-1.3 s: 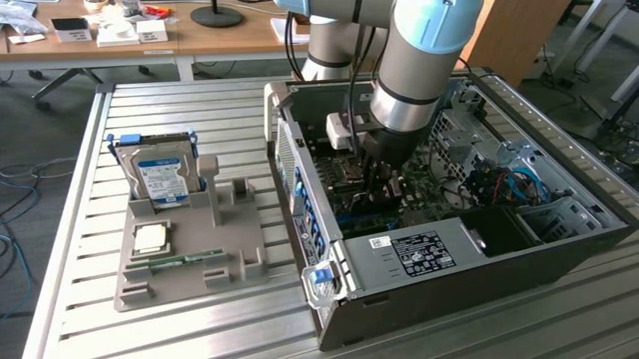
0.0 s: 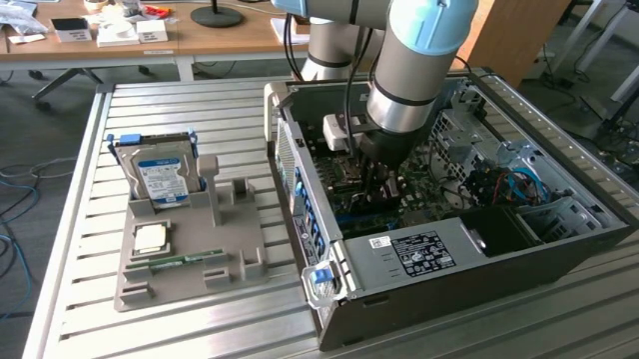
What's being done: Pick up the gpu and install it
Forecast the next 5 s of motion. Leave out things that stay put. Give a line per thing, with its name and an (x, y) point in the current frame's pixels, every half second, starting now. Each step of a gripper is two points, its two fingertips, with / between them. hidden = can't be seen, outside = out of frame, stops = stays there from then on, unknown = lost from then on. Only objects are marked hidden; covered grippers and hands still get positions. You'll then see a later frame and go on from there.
gripper: (365, 191)/(368, 200) (365, 191)/(368, 200) (365, 192)/(368, 200) (364, 192)/(368, 200) (364, 192)/(367, 201) (364, 192)/(367, 201) (363, 191)/(367, 201) (361, 185)/(370, 207) (361, 182)/(371, 209) (361, 180)/(372, 206) (363, 175)/(373, 202)

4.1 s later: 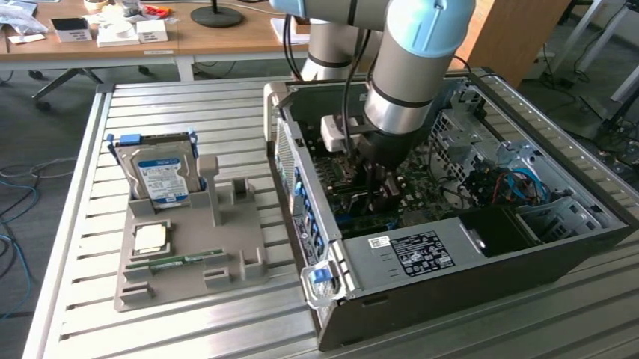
gripper: (361, 182)/(371, 208) (362, 179)/(372, 206) (363, 174)/(373, 201) (364, 169)/(375, 196) (366, 163)/(377, 191) (367, 159)/(378, 186) (368, 157)/(379, 185) (368, 157)/(379, 185) (368, 157)/(379, 185) (368, 159)/(379, 184) (369, 164)/(376, 180)

